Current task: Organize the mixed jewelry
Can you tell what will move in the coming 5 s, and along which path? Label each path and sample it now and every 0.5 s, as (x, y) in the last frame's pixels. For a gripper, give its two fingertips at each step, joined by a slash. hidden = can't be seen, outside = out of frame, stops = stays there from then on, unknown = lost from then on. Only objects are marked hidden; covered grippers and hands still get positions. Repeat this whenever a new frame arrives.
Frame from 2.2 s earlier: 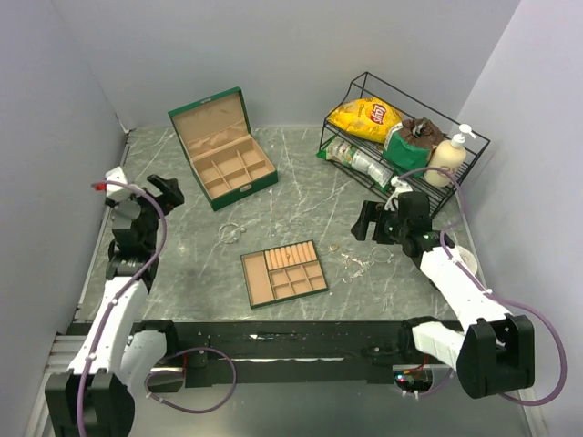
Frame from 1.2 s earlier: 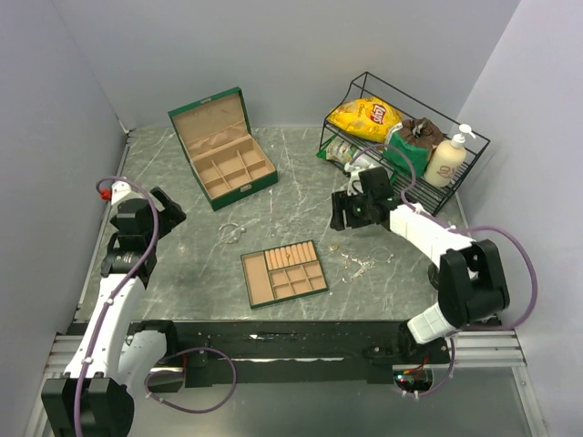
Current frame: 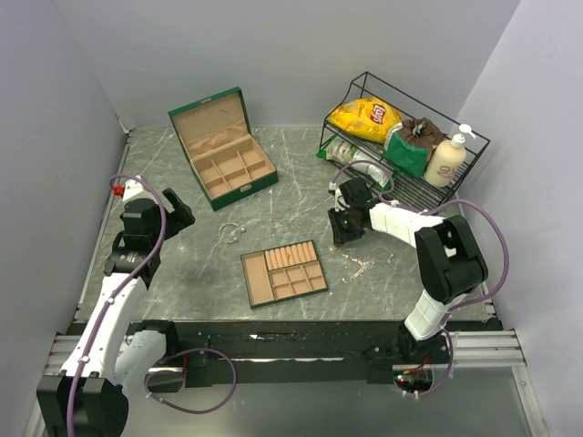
small gold ring: (333, 247) (333, 247) (333, 247) (334, 245) (328, 242) (310, 236) (304, 235) stops
robot's left gripper: (161, 223)/(188, 208) (161, 223)/(189, 209) (161, 222)/(188, 208) (171, 229)/(199, 217) (217, 221)/(242, 217) (262, 232)/(286, 231) (283, 232)/(299, 230) (291, 229)/(301, 227) (294, 229)/(300, 228) (299, 230)/(300, 230) (299, 230)/(301, 230)
robot's right gripper: (335, 243)/(341, 242) (335, 246)/(340, 245) (335, 246)/(339, 244) (336, 244)/(336, 244) (331, 239)/(331, 239) (312, 233)/(312, 233) (307, 234)/(307, 234) (304, 231)/(304, 231) stops

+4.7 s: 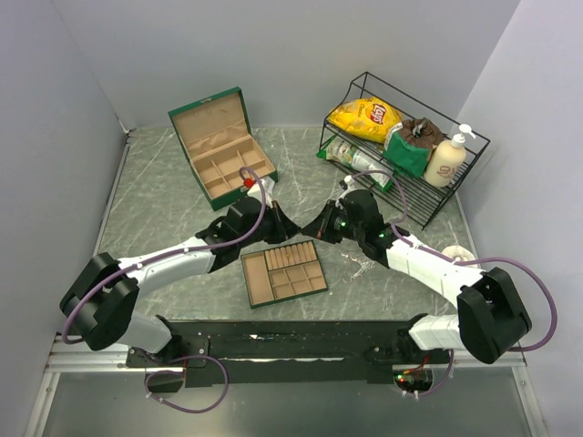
small gold ring: (301, 232) (301, 232) (301, 232) (302, 232) (301, 234) (291, 223) (299, 227) stops
robot's left gripper: (300, 229)/(300, 229) (299, 231)/(301, 230) (300, 231)/(300, 231) (300, 231)/(301, 231) (298, 232)/(298, 232) (286, 222)/(286, 222) (297, 226)/(297, 226) stops
robot's right gripper: (302, 231)/(302, 231) (303, 231)/(303, 231) (303, 231)/(303, 231) (304, 231)/(304, 231) (305, 232)/(308, 233) (314, 226)/(321, 228) (304, 224)/(307, 225) (298, 227)/(300, 227) stops

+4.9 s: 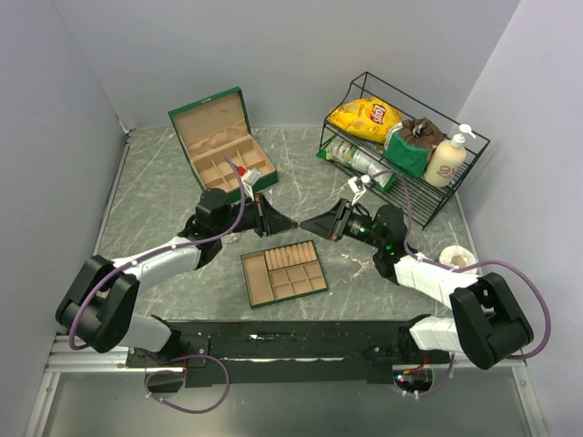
small gold ring: (299, 225) (298, 226) (297, 225) (297, 225) (296, 225) (296, 224) (296, 223) (297, 223) (297, 226) (303, 226) (304, 240)
robot's left gripper: (297, 225)/(297, 225) (295, 225)/(295, 225) (294, 224)/(294, 224) (295, 224)/(295, 224) (295, 224)/(295, 224) (295, 224)/(295, 224) (296, 223)/(296, 223) (296, 223)/(296, 223) (285, 218)/(297, 220) (229, 207)/(257, 205) (212, 218)/(242, 215)
robot's right gripper: (300, 223)/(301, 223) (299, 225)/(300, 225) (298, 225)/(299, 225) (297, 226)/(298, 226) (297, 225)/(297, 225) (297, 224)/(297, 224) (297, 223)/(297, 223) (298, 223)/(298, 223) (299, 226)/(299, 226) (307, 225)/(307, 225) (309, 240)/(309, 240)

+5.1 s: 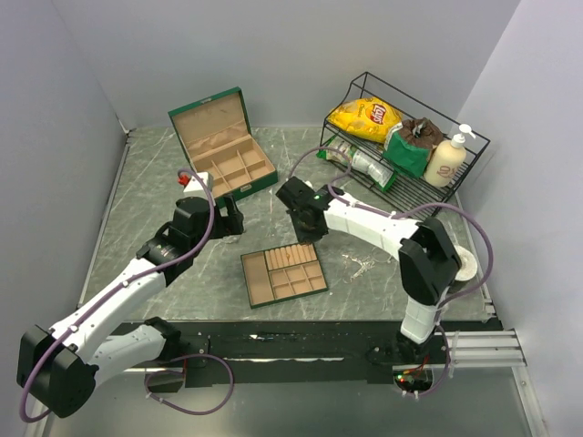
small gold ring: (304, 244) (306, 249) (305, 252) (299, 252) (295, 253) (293, 255) (293, 255) (293, 255) (295, 255) stops
robot's left gripper: (211, 218)/(241, 215) (210, 219)/(240, 216) (209, 219)/(240, 216) (211, 221)/(241, 218) (208, 224)/(238, 220) (208, 250)/(235, 237) (219, 276)/(244, 262) (233, 281)/(242, 276) (239, 276)/(243, 275) (240, 276)/(243, 274) (242, 271)/(244, 270)
robot's right gripper: (308, 242)/(308, 242) (311, 248)/(311, 248) (309, 251)/(309, 251) (302, 250)/(302, 250) (299, 252)/(299, 252) (297, 253)/(297, 253) (297, 253)/(297, 253) (296, 253)/(296, 253) (299, 252)/(299, 252) (298, 253)/(300, 252) (295, 250)/(302, 246)

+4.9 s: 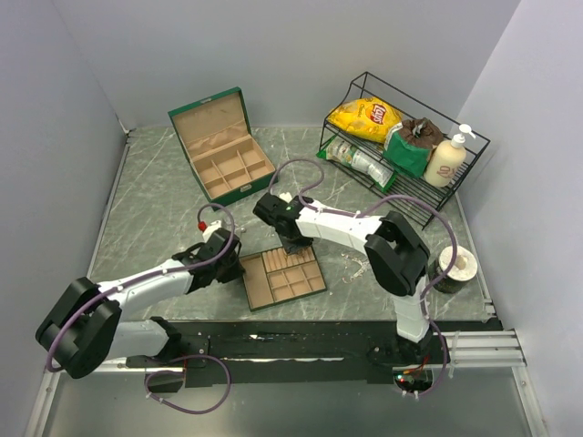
robot's right gripper: (297, 251)/(304, 248) (300, 252)/(302, 251) (304, 249)/(304, 248) (308, 253)/(308, 253) (307, 250)/(307, 250) (307, 250)/(307, 250) (305, 253)/(305, 253) (308, 244)/(308, 244) (308, 250)/(308, 250) stops

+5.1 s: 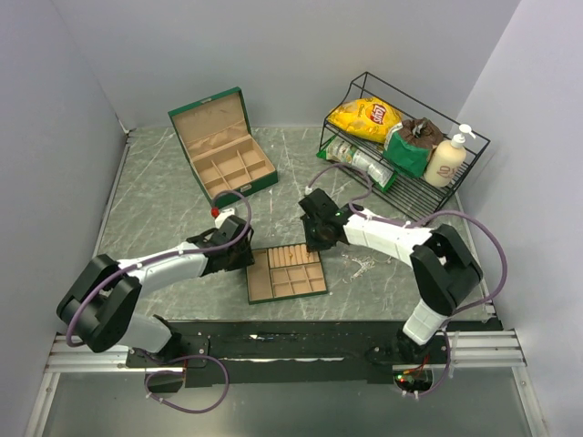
green jewelry box with hinged lid: (223, 149) (223, 149) (223, 149) (223, 149) (224, 149) (227, 149) (239, 154) (259, 162) (263, 165) (267, 168) (267, 168)
thin silver bangle: (382, 255) (382, 255) (382, 255) (382, 255) (382, 255) (382, 255) (382, 255) (382, 255) (382, 255) (381, 253) (381, 243)
robot's left gripper: (241, 263)/(252, 259) (237, 214)/(265, 208) (190, 184)/(223, 176) (178, 193)/(208, 185) (186, 190)/(210, 179) (208, 198)/(216, 195) (226, 201)/(226, 201) (230, 206)/(230, 206) (235, 210)/(236, 210) (237, 212)/(246, 209) (205, 192)/(228, 188)
robot's right gripper: (309, 249)/(313, 249) (322, 227)/(336, 227) (363, 244)/(381, 252) (379, 246)/(396, 257) (382, 244)/(398, 256) (380, 247)/(396, 259) (382, 250)/(397, 261) (382, 251)/(397, 262) (384, 255)/(394, 263) (388, 256)/(391, 258) (389, 248)/(390, 249)

